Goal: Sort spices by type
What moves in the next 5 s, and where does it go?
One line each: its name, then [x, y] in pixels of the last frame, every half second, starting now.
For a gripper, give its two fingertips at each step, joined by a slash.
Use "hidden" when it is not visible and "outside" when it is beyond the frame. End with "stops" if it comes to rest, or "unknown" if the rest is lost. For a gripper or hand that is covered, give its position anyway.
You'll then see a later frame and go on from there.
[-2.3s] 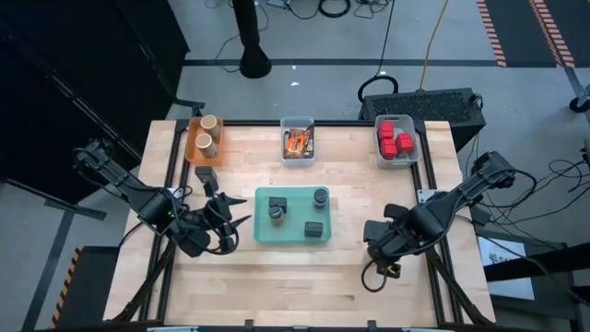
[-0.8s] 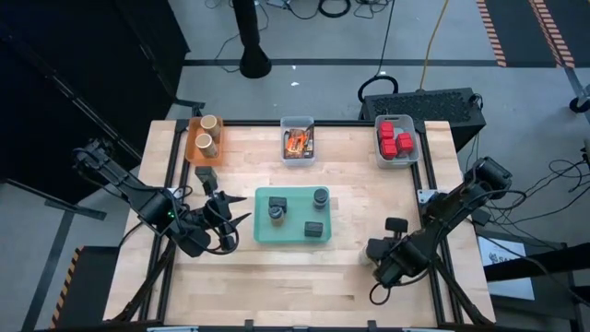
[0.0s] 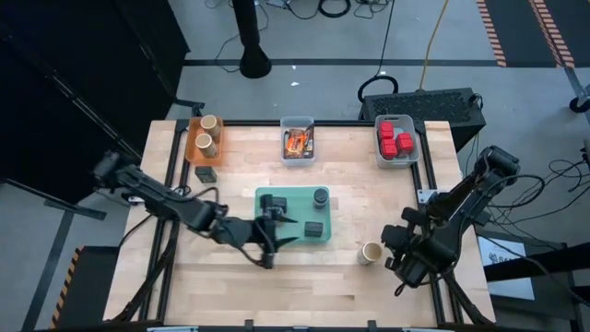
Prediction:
brown paper cup: [369, 254] [367, 257] [360, 264] [354, 269] [351, 272] [349, 275] [346, 278] [339, 284] [336, 285] [331, 283] [322, 281]
robot's left gripper: [297, 223]/[297, 238] [318, 233]/[318, 248] [317, 257]/[315, 272] [325, 262]/[323, 278] [330, 267]/[329, 283] [330, 267]/[329, 283] [331, 264]/[330, 280] [327, 271]/[325, 287] [326, 271]/[324, 287] [322, 273]/[320, 289] [316, 272]/[314, 288]
robot's right gripper: [388, 234]/[388, 234] [376, 244]/[376, 244] [370, 256]/[370, 256] [361, 259]/[361, 259] [355, 263]/[355, 263] [364, 260]/[364, 260] [356, 268]/[356, 268] [336, 273]/[336, 273] [352, 288]/[352, 288] [342, 288]/[342, 288] [330, 282]/[330, 282]

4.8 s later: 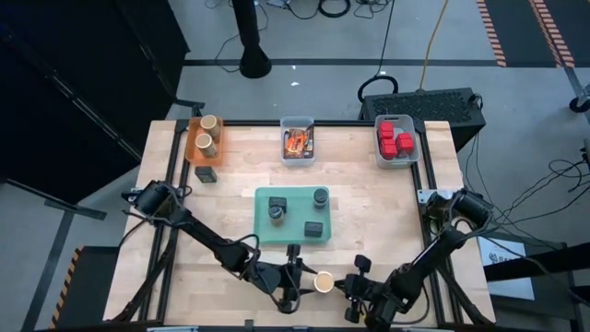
brown paper cup: [324, 281] [320, 279] [317, 277] [317, 273] [316, 270] [317, 270] [320, 269] [318, 268] [315, 272] stops
robot's left gripper: [318, 275]/[316, 291] [316, 271]/[314, 287] [313, 265]/[312, 286] [317, 264]/[317, 285] [315, 262]/[315, 283] [318, 261]/[318, 282] [318, 262]/[319, 282] [317, 261]/[318, 281] [313, 264]/[315, 284] stops
robot's right gripper: [333, 284]/[333, 284] [328, 281]/[328, 281] [328, 281]/[328, 281] [327, 279]/[327, 279] [324, 278]/[324, 278] [323, 277]/[323, 277] [323, 276]/[323, 276] [325, 275]/[325, 275] [326, 271]/[326, 271] [324, 275]/[324, 275] [324, 275]/[324, 275]

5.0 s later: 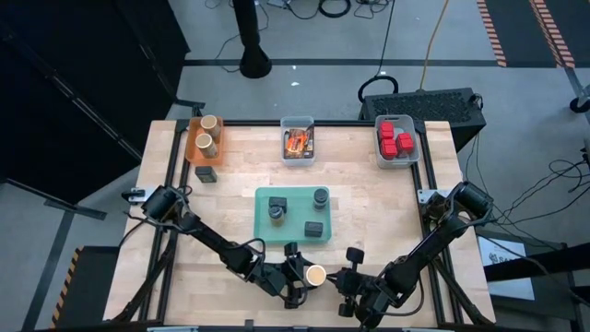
brown paper cup: [313, 275] [309, 273] [311, 271] [311, 271] [309, 272] [308, 272] [299, 260] [260, 196] [213, 144] [204, 127] [211, 114]
robot's left gripper: [314, 266]/[315, 286] [311, 264]/[312, 285] [312, 259]/[313, 285] [312, 261]/[313, 287] [314, 258]/[315, 285] [316, 258]/[317, 279] [312, 266]/[311, 287] [267, 179]/[278, 196] [211, 134]/[228, 142] [192, 118]/[210, 124] [205, 101]/[222, 109]
robot's right gripper: [324, 275]/[324, 275] [323, 273]/[323, 273] [324, 275]/[324, 275] [321, 275]/[321, 275] [321, 275]/[321, 275] [319, 274]/[319, 274] [324, 276]/[324, 276] [320, 265]/[320, 265] [312, 245]/[312, 245] [301, 209]/[301, 209] [309, 196]/[309, 196]

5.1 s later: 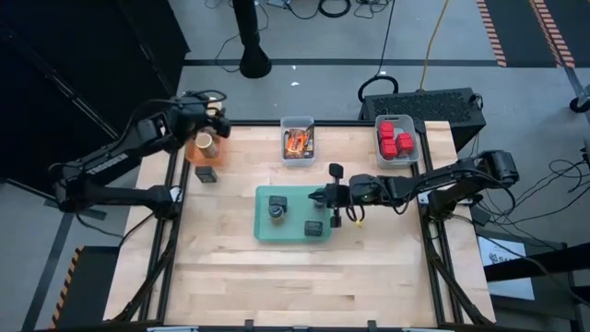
brown paper cup: [212, 112] [198, 115] [189, 114] hidden hidden hidden hidden hidden hidden hidden hidden
robot's left gripper: [208, 102]/[224, 109] [198, 109]/[213, 114] [176, 108]/[193, 109] [176, 111]/[194, 112] [179, 115]/[196, 114] [182, 118]/[199, 117] [191, 120]/[207, 120] [194, 123]/[210, 123] [195, 128]/[211, 128] [194, 128]/[213, 128] [199, 121]/[218, 121]

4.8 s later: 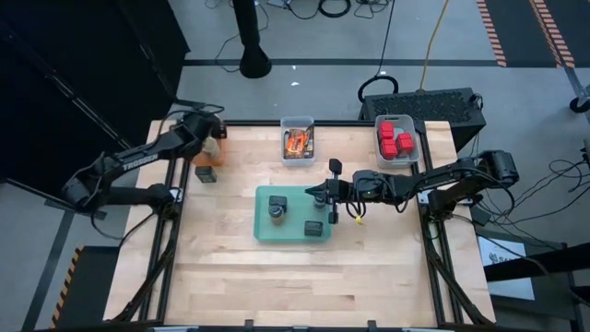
robot's left gripper: [193, 124]/[213, 124] [223, 133]/[240, 137] [239, 167]/[250, 178] [224, 181]/[236, 198] [198, 169]/[209, 188] [205, 164]/[209, 184] [204, 169]/[204, 188] [206, 158]/[209, 178] [202, 161]/[204, 181] [203, 165]/[204, 182] [204, 170]/[204, 178]
robot's right gripper: [305, 190]/[305, 190] [305, 190]/[305, 190] [305, 190]/[305, 190] [306, 181]/[306, 181] [314, 178]/[314, 178] stops

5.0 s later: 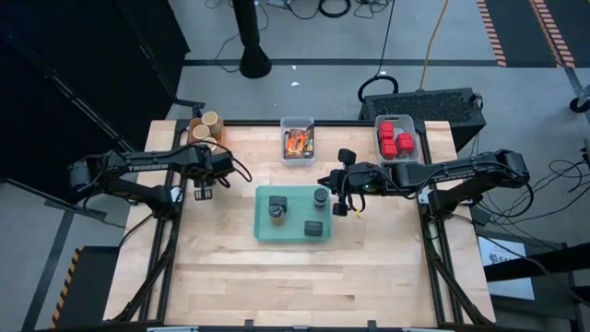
robot's left gripper: [204, 170]/[204, 178] [211, 174]/[212, 183] [238, 191]/[239, 201] [264, 200]/[260, 207] [283, 195]/[281, 203] [281, 216]/[281, 226] [269, 213]/[270, 221] [268, 214]/[268, 222] [268, 214]/[267, 222] [271, 215]/[270, 224] [273, 214]/[271, 227]
robot's right gripper: [318, 181]/[318, 181] [318, 181]/[318, 181] [323, 184]/[323, 184] [321, 206]/[321, 206] [316, 205]/[317, 200] [319, 208]/[321, 192] [337, 190]/[342, 176] stops

